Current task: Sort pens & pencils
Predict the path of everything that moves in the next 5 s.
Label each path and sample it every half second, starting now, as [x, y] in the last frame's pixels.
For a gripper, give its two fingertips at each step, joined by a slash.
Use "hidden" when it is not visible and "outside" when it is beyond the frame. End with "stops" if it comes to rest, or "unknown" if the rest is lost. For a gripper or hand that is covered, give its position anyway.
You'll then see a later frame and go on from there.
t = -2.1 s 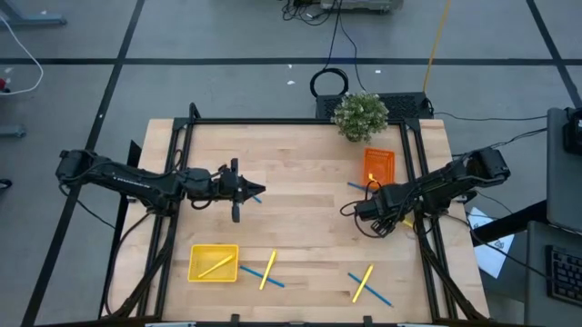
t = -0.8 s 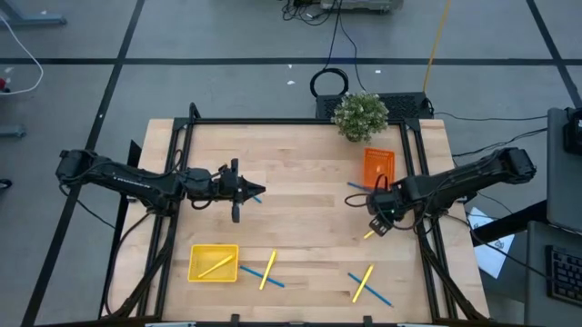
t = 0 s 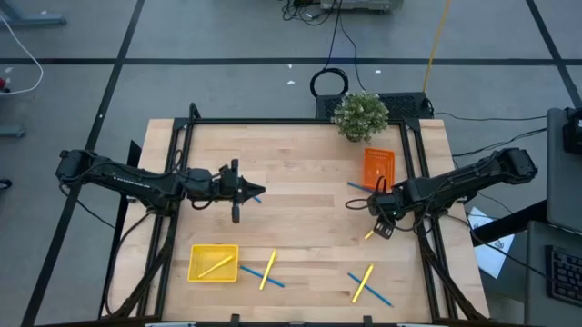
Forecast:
yellow pen: [379, 226] [365, 229] [357, 225] [357, 224] [357, 224] [355, 222] [355, 217] stops
robot's right gripper: [382, 224]/[385, 218] [365, 223]/[371, 219] [351, 228]/[352, 221] [360, 217]/[360, 208] [366, 222]/[365, 214] [366, 220]/[365, 217] [364, 219]/[363, 217] [358, 219]/[358, 219] [362, 226]/[362, 222] stops

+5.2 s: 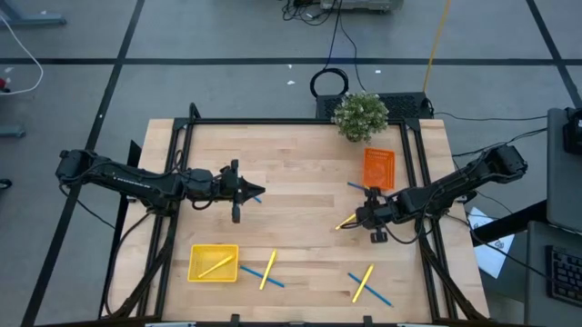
yellow pen: [350, 219] [351, 215] [349, 211] [345, 213] [342, 216] [339, 219] [338, 218] [340, 216] [338, 209] [326, 202] [317, 198]
robot's left gripper: [265, 189]/[265, 191] [265, 189]/[265, 191] [265, 189]/[265, 191] [265, 189]/[265, 191] [265, 189]/[265, 191] [265, 189]/[265, 191] [265, 189]/[265, 191] [265, 189]/[265, 191] [265, 189]/[265, 191] [267, 191]/[267, 192] [287, 189]/[287, 202]
robot's right gripper: [362, 219]/[361, 214] [364, 217]/[363, 212] [365, 220]/[364, 215] [366, 219]/[366, 218] [366, 224]/[366, 221] [365, 226]/[365, 221] [365, 224]/[365, 221] [362, 219]/[362, 219] [353, 215]/[353, 215] [339, 209]/[339, 209] [328, 205]/[328, 205]

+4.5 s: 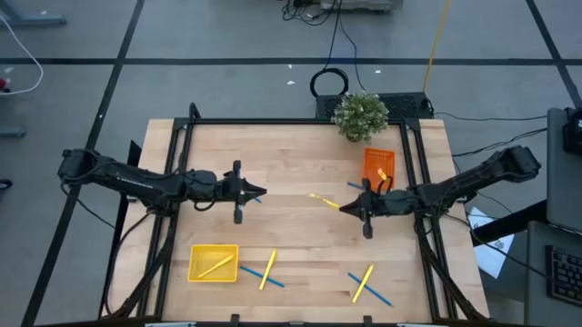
yellow pen: [326, 202] [317, 198] [310, 208] [300, 223] stops
robot's left gripper: [267, 191]/[267, 192] [287, 189]/[287, 202] [306, 193]/[305, 213] [301, 196]/[299, 215] [286, 193]/[285, 211] [280, 192]/[281, 210] stops
robot's right gripper: [339, 209]/[339, 209] [328, 205]/[328, 205] [317, 210]/[317, 210] [317, 212]/[317, 212] [310, 227]/[309, 221] [312, 233]/[312, 222] [316, 233]/[317, 227] [313, 233]/[315, 227] [310, 240]/[311, 233] [305, 242]/[305, 239] [302, 242]/[302, 242]

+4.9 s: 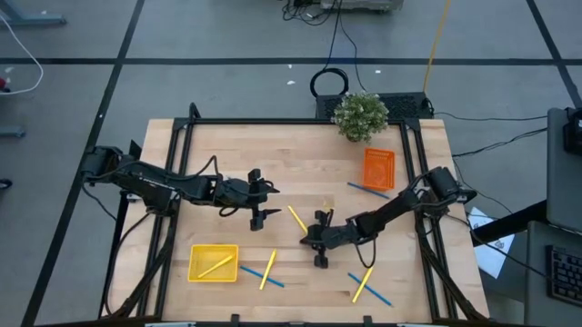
yellow pen: [298, 221] [299, 221] [299, 221] [299, 222] [299, 222] [298, 223] [296, 229] [294, 235] stops
robot's left gripper: [280, 192]/[281, 210] [279, 192]/[281, 210] [279, 192]/[280, 210] [279, 192]/[280, 210] [279, 192]/[280, 210] [279, 192]/[280, 210] [277, 193]/[279, 210] [275, 192]/[277, 209] [275, 191]/[277, 209] [285, 198]/[291, 210] [284, 206]/[292, 219]
robot's right gripper: [301, 242]/[301, 242] [310, 239]/[310, 239] [315, 233]/[315, 233] [311, 236]/[313, 229] [311, 233]/[314, 225] [316, 228]/[317, 226] [317, 228]/[317, 227] [313, 228]/[313, 228] [305, 234]/[305, 227] [306, 230]/[307, 219] [316, 224]/[318, 213]

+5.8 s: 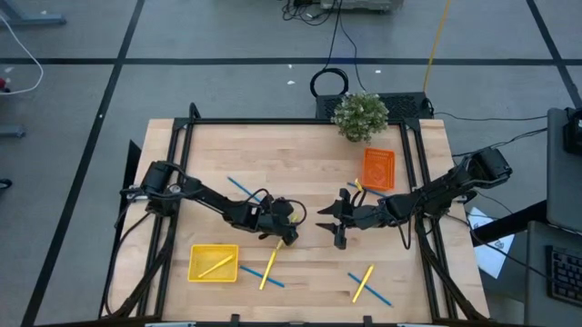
yellow pen: [286, 233] [283, 234] hidden hidden hidden [212, 268] hidden hidden hidden [214, 271] [214, 271]
robot's left gripper: [287, 210]/[296, 223] [284, 216]/[292, 229] [283, 226]/[285, 230] [283, 222]/[284, 224] [269, 214]/[270, 217] [224, 261]/[224, 263] [219, 265]/[219, 267] [219, 261]/[219, 269] [233, 252]/[233, 266] [258, 266]/[260, 276] [268, 264]/[272, 273]

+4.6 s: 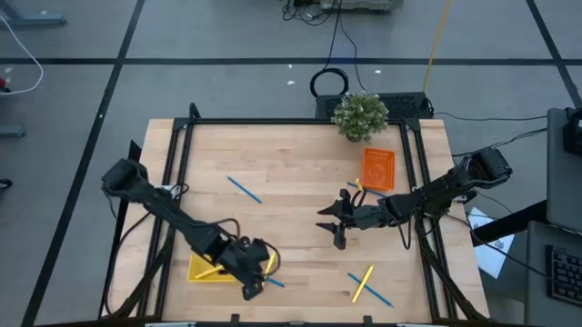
yellow pen: [268, 270] hidden hidden hidden hidden hidden [269, 203] [268, 202] [265, 221] [249, 249] [222, 263]
robot's left gripper: [262, 270]/[264, 280] [268, 261]/[272, 271] [268, 259]/[273, 268] [266, 262]/[271, 270] [265, 263]/[267, 267] [263, 225]/[264, 227] [270, 202]/[271, 204] [271, 204]/[271, 206] [271, 209]/[271, 211] [246, 262]/[246, 265] [222, 260]/[222, 262]

